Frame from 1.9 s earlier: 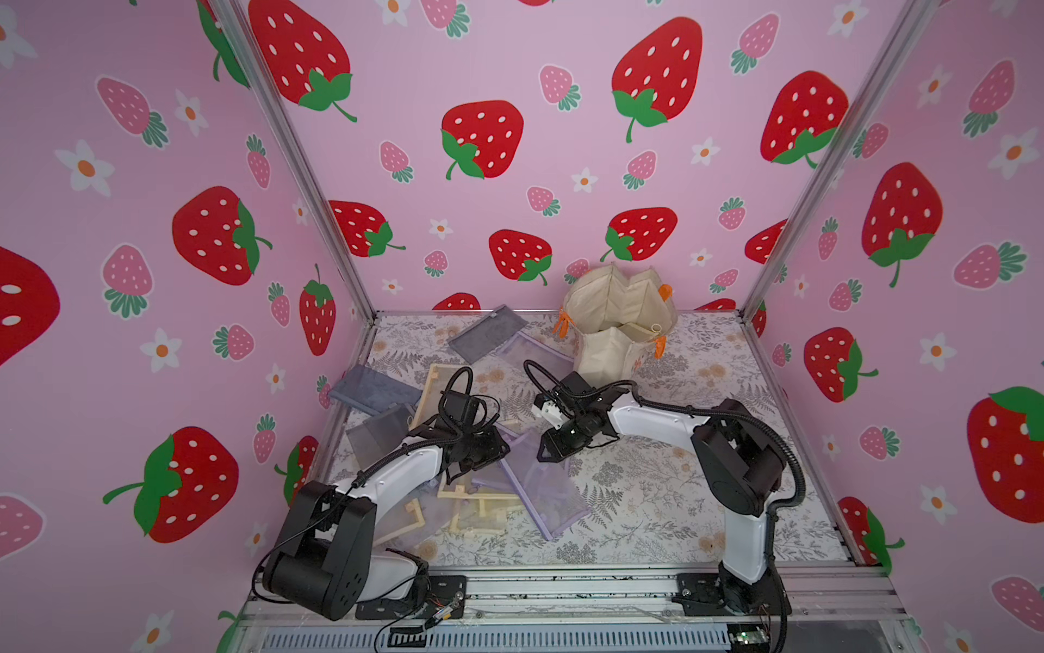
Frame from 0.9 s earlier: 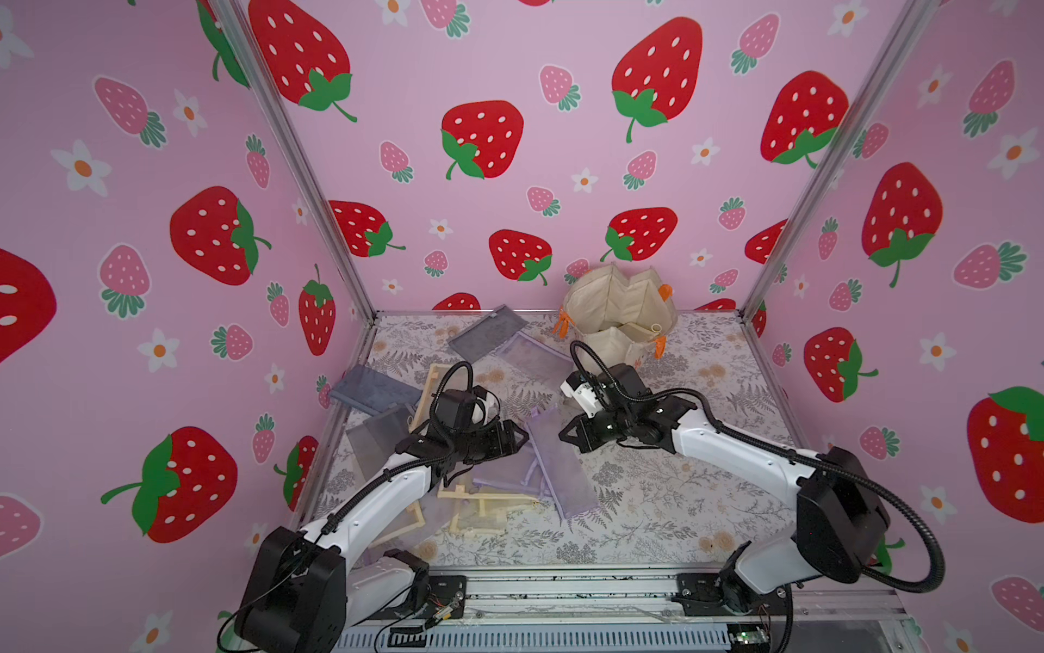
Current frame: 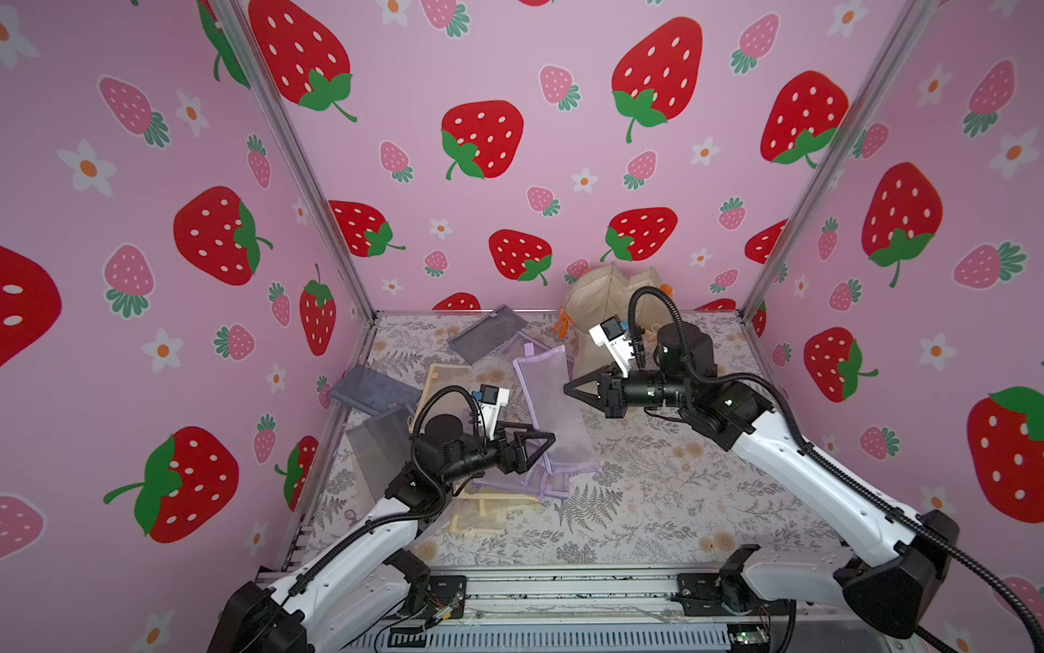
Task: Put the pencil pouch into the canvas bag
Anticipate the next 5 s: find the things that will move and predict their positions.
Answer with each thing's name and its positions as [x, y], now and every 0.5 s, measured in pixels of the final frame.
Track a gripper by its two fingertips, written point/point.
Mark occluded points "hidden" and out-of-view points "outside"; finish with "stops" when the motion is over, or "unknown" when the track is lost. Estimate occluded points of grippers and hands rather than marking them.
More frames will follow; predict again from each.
purple mesh pencil pouch: [555, 410] [560, 395] [567, 333] [573, 278] [592, 268] [621, 294] [637, 311] stops
robot's left gripper: [535, 428]/[553, 438] [548, 420]/[551, 423] [547, 366]/[548, 366] [572, 279]/[573, 279] [583, 269]/[584, 269] [597, 303]/[598, 303] [608, 324]/[608, 325] [597, 311]/[620, 330] [542, 316]/[575, 328] [461, 452]/[492, 443] [468, 461]/[487, 449]
robot's right gripper: [566, 388]/[566, 387] [566, 385]/[567, 385] [608, 373]/[635, 363] [665, 379]/[704, 375] [668, 385]/[705, 385] [671, 382]/[708, 383] [672, 383]/[709, 384] [672, 383]/[709, 384] [672, 373]/[711, 371] [557, 422]/[586, 401] [519, 437]/[545, 423]

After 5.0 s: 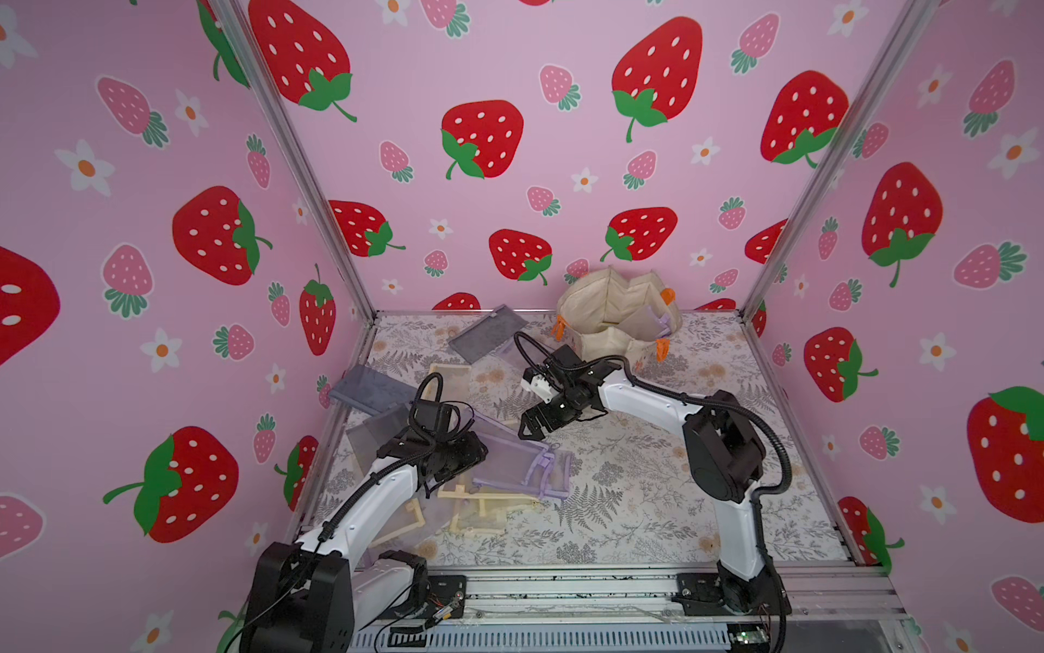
purple mesh pencil pouch: [499, 452] [496, 441] [494, 428] [496, 413] [540, 390] [547, 390] [558, 383] [582, 363] [625, 304] [674, 261] [666, 284]
robot's left gripper: [467, 462]/[487, 450] [477, 449]/[490, 439] [490, 431]/[495, 427] [498, 410]/[498, 410] [539, 390]/[539, 390] [553, 388]/[553, 388] [551, 384]/[551, 384] [531, 389]/[551, 392] [507, 395]/[540, 396] [488, 403]/[526, 405] [483, 407]/[521, 410]
robot's right gripper: [520, 437]/[547, 422] [512, 448]/[532, 439] [516, 453]/[527, 447] [527, 435]/[547, 425] [553, 386]/[571, 379] [559, 383]/[565, 380] [571, 381]/[572, 380] [595, 364]/[597, 364] [644, 304]/[646, 304] [687, 265]/[689, 266] [674, 284]/[676, 285]

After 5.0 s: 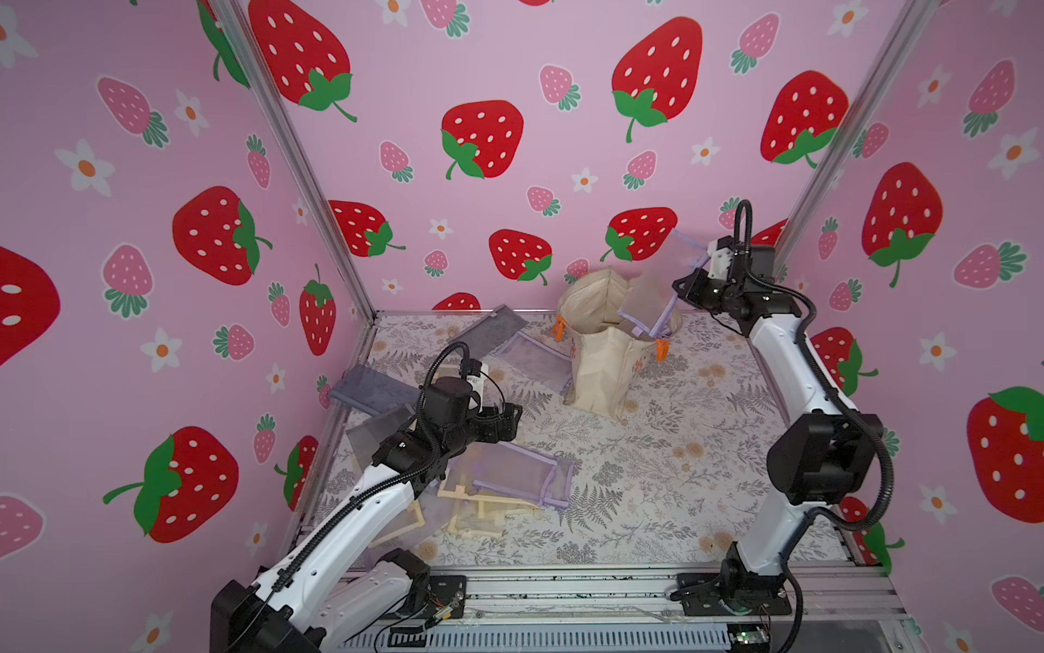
purple mesh pencil pouch: [666, 284] [639, 299] [628, 317] [628, 325] hidden hidden hidden hidden hidden hidden hidden
purple mesh pencil pouch: [511, 469] [511, 469] [511, 469] [510, 468] [508, 467] [506, 466] [499, 460] [494, 456] [495, 415] [536, 396] [548, 395]
robot's left gripper: [483, 407]/[521, 410] [483, 409]/[521, 412] [480, 411]/[518, 413] [458, 430]/[496, 423] [452, 476]/[477, 461] [462, 474]/[477, 462] [470, 453]/[479, 445] [479, 443]/[480, 443] [487, 398]/[488, 398] [532, 388]/[533, 388] [541, 383]/[541, 383]
robot's right gripper: [674, 284]/[676, 285] [647, 300]/[649, 301] [634, 313]/[655, 317] [604, 317]/[635, 308] [527, 432]/[551, 419] [512, 457]/[531, 448] [510, 462]/[523, 455] [509, 465]/[522, 458] [537, 408]/[555, 398] [545, 406]/[558, 395] [556, 408]/[563, 393]

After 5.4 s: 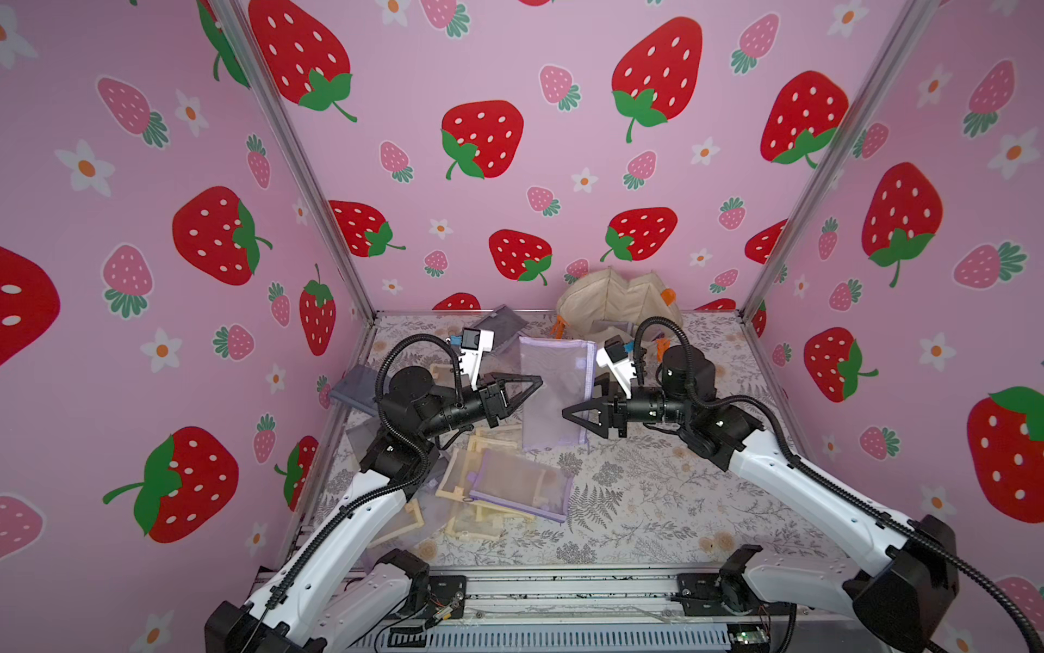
purple mesh pencil pouch: [556, 393] [556, 392] [575, 371] [636, 284] [643, 281] [631, 303] [624, 313] stops
robot's left gripper: [541, 381]/[541, 381] [542, 378]/[542, 378] [536, 373]/[540, 374] [500, 388]/[528, 388] [491, 391]/[521, 393] [492, 393]/[522, 394] [491, 394]/[521, 396] [479, 411]/[511, 407] [474, 470]/[502, 460] [476, 503]/[498, 491] [485, 491]/[503, 479]
robot's right gripper: [562, 413]/[568, 395] [565, 405]/[567, 396] [570, 389]/[571, 387] [649, 270]/[650, 270] [639, 277]/[640, 278] [627, 310]/[629, 310] [626, 313]/[646, 319] [634, 298]/[660, 299] [556, 391]/[582, 372] [530, 460]/[553, 445] [517, 475]/[537, 462]

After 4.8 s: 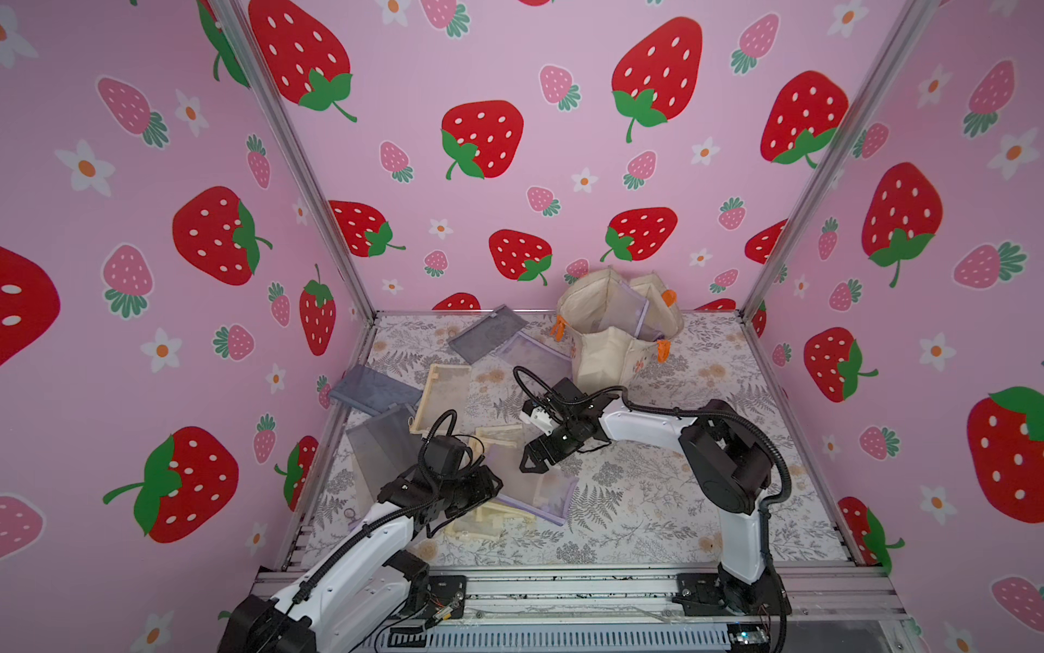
purple mesh pencil pouch: [527, 485] [529, 486] [532, 472] [538, 442] [546, 432] [568, 399] [646, 287] [639, 296] [632, 305] [624, 309] [619, 313]
robot's left gripper: [481, 496]/[501, 484] [493, 481]/[503, 474] [499, 455]/[499, 454] [508, 415]/[509, 415] [511, 412]/[512, 412] [499, 409]/[520, 408] [488, 414]/[516, 413] stops
robot's right gripper: [522, 471]/[544, 457] [516, 479]/[531, 469] [522, 475]/[536, 465] [535, 436]/[542, 428] [547, 434]/[550, 429] [565, 411]/[566, 410] [643, 267]/[645, 267] [618, 280]/[620, 281] [615, 307]/[616, 308] [620, 318]/[635, 322] [641, 288]/[664, 291]

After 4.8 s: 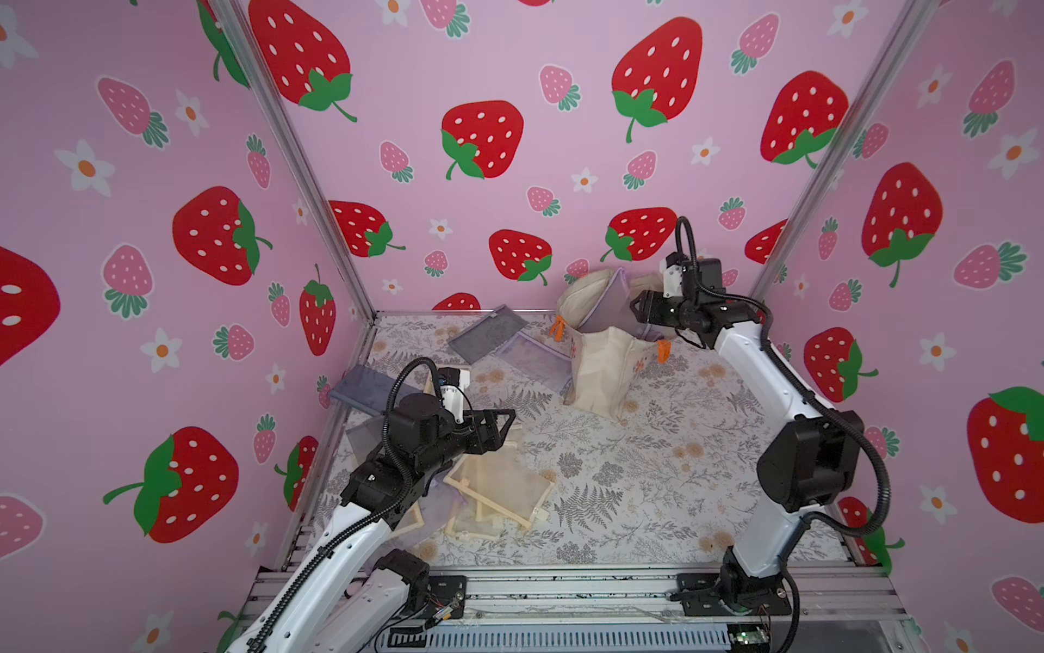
robot's left gripper: [485, 414]/[514, 414] [485, 414]/[514, 413] [485, 414]/[514, 413] [488, 412]/[517, 412] [488, 410]/[517, 410] [485, 416]/[513, 413] [470, 446]/[500, 437] [465, 502]/[489, 483] [477, 500]/[488, 491] stops
robot's right gripper: [633, 304]/[655, 308] [616, 281]/[636, 281] [579, 276]/[596, 274] [579, 258]/[596, 257] [600, 301]/[612, 300] [637, 299]/[654, 299] [584, 346]/[610, 333] [533, 457]/[555, 444] [514, 471]/[529, 463] [511, 476]/[525, 469] [514, 480]/[524, 474]

